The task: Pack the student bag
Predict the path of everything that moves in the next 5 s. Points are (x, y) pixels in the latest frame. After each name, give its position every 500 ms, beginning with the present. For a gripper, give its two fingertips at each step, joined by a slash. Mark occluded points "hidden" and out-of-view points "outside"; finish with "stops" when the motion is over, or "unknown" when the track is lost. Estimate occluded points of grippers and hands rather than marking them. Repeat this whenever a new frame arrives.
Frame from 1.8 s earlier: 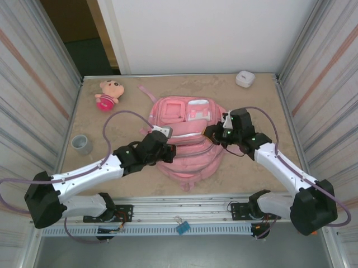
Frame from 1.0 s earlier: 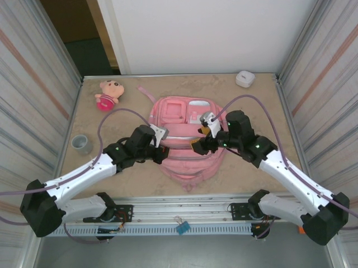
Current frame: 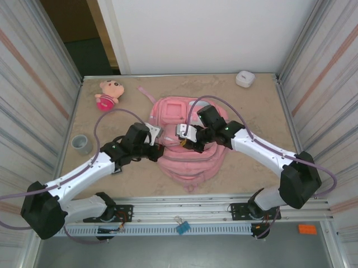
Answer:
small black card pack: (116, 168) (116, 168) (116, 168) (116, 168) (116, 168) (116, 168) (116, 168) hidden (124, 159) (124, 159) hidden
robot's left gripper: (164, 149)/(164, 149) (161, 146)/(161, 146) (162, 146)/(162, 146) (162, 145)/(162, 145) (160, 143)/(160, 143) (147, 138)/(160, 139) (114, 166)/(128, 156) (124, 163)/(137, 152) (114, 164)/(129, 153) (116, 163)/(129, 154) (120, 160)/(130, 155)
robot's right gripper: (180, 144)/(180, 144) (183, 150)/(183, 139) (179, 149)/(179, 139) (178, 154)/(178, 140) (177, 144)/(177, 143) (179, 142)/(179, 141) (177, 146)/(178, 135) (176, 148)/(177, 137) (176, 148)/(177, 137) (175, 151)/(176, 140) (175, 151)/(176, 140)

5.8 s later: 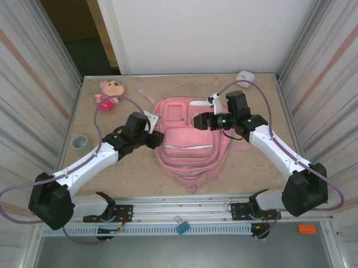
small black card pack: hidden hidden hidden (138, 135) (137, 135) (138, 138) (141, 139) (148, 136) (152, 135) (172, 129) (215, 123)
robot's left gripper: (155, 132)/(162, 135) (130, 127)/(143, 124) (131, 144)/(141, 134) (131, 145)/(140, 132) (132, 141)/(140, 130) (133, 140)/(139, 132) (139, 143)/(144, 134) (148, 141)/(152, 131) (153, 140)/(156, 130) (146, 137)/(155, 123) (155, 121)/(166, 125)
robot's right gripper: (191, 123)/(197, 122) (189, 129)/(196, 130) (187, 130)/(194, 131) (187, 130)/(194, 131) (186, 131)/(194, 132) (186, 131)/(194, 132) (172, 140)/(179, 140) (157, 143)/(163, 144) (155, 140)/(157, 141) (170, 136)/(171, 137) (221, 125)/(222, 126)

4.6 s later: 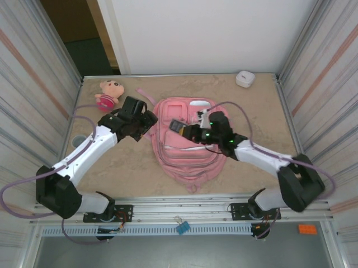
small black card pack: (178, 127) (224, 122) (225, 127) (226, 129) (232, 129) (232, 139) (204, 147) (194, 138) (197, 136) hidden hidden
robot's left gripper: (144, 132)/(154, 121) (165, 123)/(174, 132) (190, 146)/(191, 159) (189, 145)/(189, 162) (187, 142)/(189, 150) (188, 133)/(188, 134) (191, 127)/(192, 128) (191, 126)/(192, 127) (192, 127)/(192, 128) (168, 117)/(178, 128) (153, 132)/(162, 144)
robot's right gripper: (179, 133)/(180, 133) (225, 128)/(226, 129) (229, 134)/(229, 135) (228, 135)/(229, 136) (233, 135)/(234, 136) (233, 146)/(233, 147) (205, 159)/(205, 160) (193, 142)/(195, 145) (208, 136)/(214, 140) (201, 146)/(209, 138) (188, 160)/(189, 149)

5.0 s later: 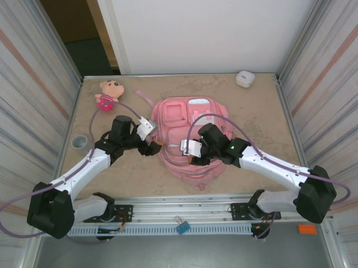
robot's left gripper: (153, 132)/(162, 144) (156, 141)/(160, 155) (166, 139)/(167, 150) (171, 150)/(171, 150) (172, 151)/(172, 151) (171, 150)/(171, 151) (171, 151)/(172, 151) (172, 153)/(172, 153) (174, 157)/(174, 158) (179, 164)/(181, 168) (172, 154)/(174, 170)
robot's right gripper: (188, 159)/(189, 149) (189, 151)/(189, 150) (191, 148)/(191, 148) (194, 148)/(194, 148) (194, 148)/(202, 142) (196, 157)/(201, 163) (192, 152)/(194, 156) (191, 150)/(192, 151) (190, 147)/(191, 148) (188, 146)/(188, 147) (195, 145)/(196, 145)

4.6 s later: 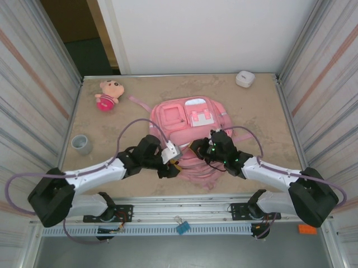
robot's left gripper: (179, 163)/(182, 170) (172, 151)/(174, 168) (184, 144)/(184, 160) (189, 151)/(189, 152) (192, 148)/(192, 149) (191, 147)/(191, 148) (192, 145)/(192, 147) (191, 143)/(191, 144) (187, 145)/(187, 146) stops
robot's right gripper: (188, 146)/(189, 147) (196, 145)/(197, 145) (201, 145)/(201, 145) (204, 144)/(204, 144) (203, 147)/(211, 147) (193, 158)/(203, 155) (198, 149)/(199, 148) (201, 146)/(202, 146) (203, 149)/(208, 148) (196, 154)/(204, 150) (192, 151)/(201, 147)

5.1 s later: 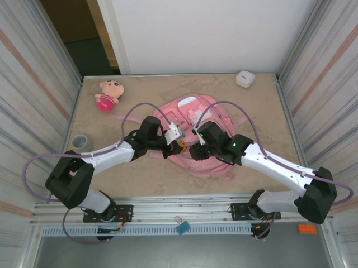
pink backpack: (196, 135) (196, 135) (190, 136) (184, 137) (182, 138) (180, 139) (180, 140) (179, 140) (178, 145) (177, 148) (177, 148)
robot's left gripper: (186, 146)/(186, 147) (185, 145)/(186, 146) (180, 144)/(180, 145) (163, 139)/(168, 151) (180, 150)/(181, 152) (171, 148)/(171, 149) (182, 141)/(185, 155) (191, 148)/(191, 149) (178, 151)/(178, 152) (176, 153)/(175, 166) (188, 157)/(188, 168)
robot's right gripper: (191, 151)/(200, 147) (195, 147)/(197, 147) (204, 148)/(204, 148) (188, 157)/(188, 157) (189, 155)/(189, 155) (205, 148)/(205, 148) (204, 149)/(204, 149) (208, 149)/(208, 149) (206, 142)/(206, 142) (206, 139)/(211, 139) (210, 137)/(220, 133)

